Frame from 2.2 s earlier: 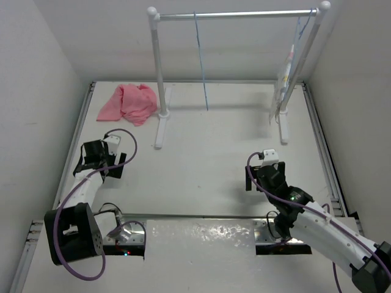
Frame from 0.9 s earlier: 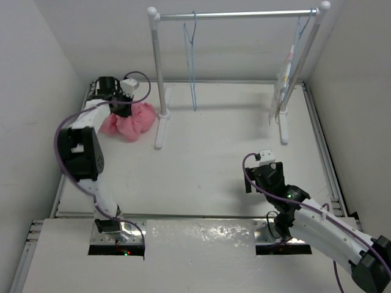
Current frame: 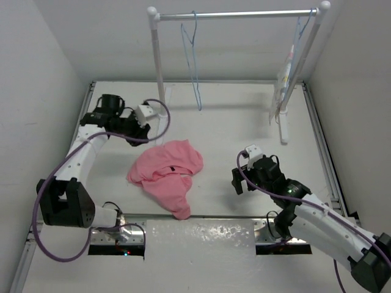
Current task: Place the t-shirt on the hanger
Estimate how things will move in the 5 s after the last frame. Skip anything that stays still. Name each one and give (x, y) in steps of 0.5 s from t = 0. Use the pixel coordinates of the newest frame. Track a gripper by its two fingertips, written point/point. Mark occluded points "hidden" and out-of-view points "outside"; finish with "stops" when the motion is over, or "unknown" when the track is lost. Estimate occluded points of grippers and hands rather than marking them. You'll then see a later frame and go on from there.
pink t-shirt: (167, 173) (167, 173) (167, 173) (167, 174) (166, 175) (176, 177) (191, 181) (197, 183) stops
blue wire hanger: (192, 62) (196, 62) (200, 61) (202, 61) (201, 61) (199, 61) (195, 62) (194, 62) (195, 62) (197, 62) (200, 61)
robot's left gripper: (143, 133)/(147, 140) (138, 154)/(142, 162) (152, 163)/(155, 169) (153, 166)/(153, 167) (151, 142)/(155, 149) (137, 168)/(141, 173) (173, 186)/(172, 194) (183, 171)/(182, 191) (156, 158)/(161, 171) (148, 141)/(154, 156) (149, 153)/(153, 166)
robot's right gripper: (232, 182)/(250, 173) (203, 183)/(211, 174) (185, 174)/(194, 164) (196, 166)/(197, 165) (191, 157)/(191, 157) (189, 144)/(189, 144) (176, 122)/(176, 121) (155, 148)/(159, 139) (168, 132)/(182, 121) (183, 147)/(197, 137) (175, 164)/(185, 155)

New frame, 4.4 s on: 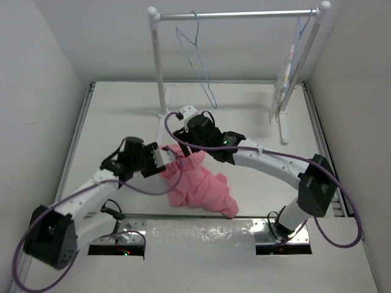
pink t-shirt: (196, 183) (196, 183) (196, 184) (194, 183) (194, 183) (196, 183) (195, 183) (190, 176) (181, 159) (180, 166) (180, 166)
robot's left gripper: (153, 154)/(157, 167) (150, 153)/(154, 167) (149, 150)/(153, 161) (145, 150)/(150, 163) (147, 148)/(152, 160) (157, 148)/(161, 163) (157, 145)/(163, 157) (141, 138)/(142, 139) (139, 116)/(140, 118) (149, 141)/(150, 142) (148, 138)/(149, 139)
robot's right gripper: (182, 145)/(196, 135) (177, 160)/(190, 149) (169, 172)/(178, 164) (175, 172)/(176, 172) (179, 170)/(180, 170) (179, 167)/(179, 167) (180, 165)/(180, 165) (178, 159)/(179, 159) (188, 126)/(190, 124) (183, 128)/(197, 111) (205, 56)/(229, 42)

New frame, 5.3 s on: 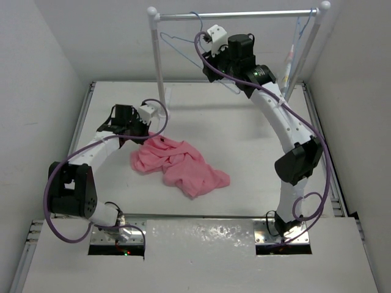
blue wire hanger: (200, 55) (204, 84) (208, 112) (209, 134) (207, 141) (200, 142) (191, 140) (184, 139) (183, 141) (183, 145) (189, 151)
robot's left gripper: (147, 136)/(148, 137) (146, 136)/(148, 137) (146, 136)/(147, 137) (146, 129)/(147, 129) (146, 130)/(147, 130) (147, 130)/(148, 130) (147, 129)/(149, 129) (148, 130)/(149, 131) (148, 131)/(149, 132) (160, 135)/(161, 136) (179, 143)/(180, 144)
robot's right gripper: (204, 70)/(213, 64) (213, 68)/(213, 68) (210, 73)/(211, 72) (218, 151)/(218, 151) (216, 147)/(217, 147) (206, 147)/(207, 146) (194, 142)/(194, 142) (193, 135)/(194, 134) (192, 135)/(192, 135) (192, 150)/(193, 150) (205, 158)/(205, 158)

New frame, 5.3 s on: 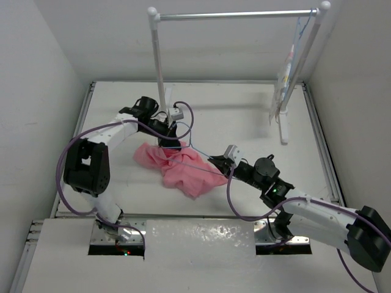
pink t-shirt: (181, 167) (181, 167) (181, 167) (177, 167) (173, 166) (171, 165) stops
blue wire hanger: (193, 155) (189, 154) (186, 153) (183, 153) (181, 153) (180, 152) (182, 149) (184, 146) stops
robot's left gripper: (182, 148)/(182, 149) (184, 149)/(184, 150) (183, 146)/(184, 146) (178, 148)/(178, 149) (162, 137)/(173, 146) (143, 125)/(159, 136) (138, 127)/(154, 137) (129, 123)/(145, 131) (154, 132)/(166, 138) (148, 129)/(158, 133) (158, 134)/(159, 134)
robot's right gripper: (208, 157)/(208, 156) (208, 158)/(208, 158) (198, 154)/(199, 154) (195, 155)/(195, 154) (194, 158)/(195, 158) (187, 149)/(188, 149) (189, 156)/(189, 156) (192, 157)/(192, 157) stops

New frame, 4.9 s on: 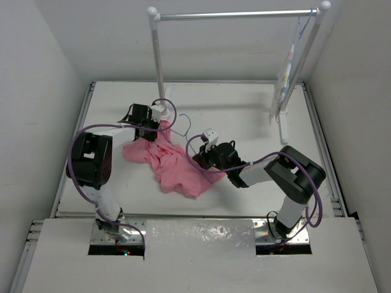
pink t-shirt: (171, 161) (175, 166) (174, 167) (173, 166) (172, 167) (172, 169) (173, 170) (171, 166) (169, 163) stops
blue wire hanger: (184, 145) (183, 148) (181, 151) (180, 151) (179, 152) (180, 153) (179, 155) (173, 135) (168, 118) stops
robot's left gripper: (156, 136)/(157, 136) (166, 136)/(166, 137) (160, 157)/(162, 173) (141, 131)/(152, 150) (158, 128)/(162, 143) (163, 146)/(163, 148) (167, 143)/(167, 145) (161, 128)/(162, 130) (157, 121)/(158, 122) stops
robot's right gripper: (193, 157)/(193, 157) (190, 156)/(190, 156) (190, 157)/(190, 157) (189, 159)/(189, 159) (188, 160)/(189, 159) (188, 156)/(189, 155) (188, 152)/(188, 152) (189, 133)/(208, 119) (181, 146)/(194, 139) (168, 139)/(179, 137) (172, 147)/(176, 147)

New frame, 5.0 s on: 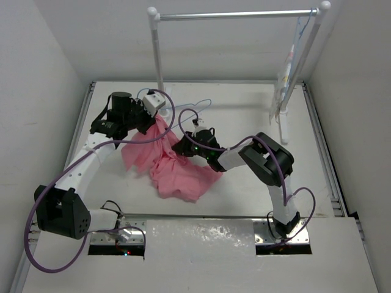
pink t-shirt: (169, 163) (177, 162) (185, 160) (190, 158) (192, 164) (194, 169) (193, 168) (203, 163) (236, 145) (245, 119) (252, 96)
blue wire hanger: (167, 116) (171, 126) (175, 138) (177, 140) (182, 145) (187, 148) (193, 146) (214, 135) (237, 102) (252, 73) (266, 49)
robot's left gripper: (155, 120)/(156, 121) (156, 142)/(156, 143) (151, 136)/(152, 138) (155, 136)/(156, 137) (170, 139)/(170, 141) (174, 139)/(174, 141) (172, 141)/(172, 143) (163, 122)/(166, 131) (159, 114)/(165, 125) (157, 115)/(163, 126) (154, 118)/(161, 128)
robot's right gripper: (173, 147)/(175, 148) (215, 143)/(215, 143) (215, 138)/(216, 138) (212, 130)/(212, 130) (204, 149)/(218, 136) (189, 149)/(193, 141) (200, 143)/(200, 143) (222, 134)/(223, 133) (241, 91)/(241, 91) (260, 63)/(261, 63) (268, 42)/(269, 42)

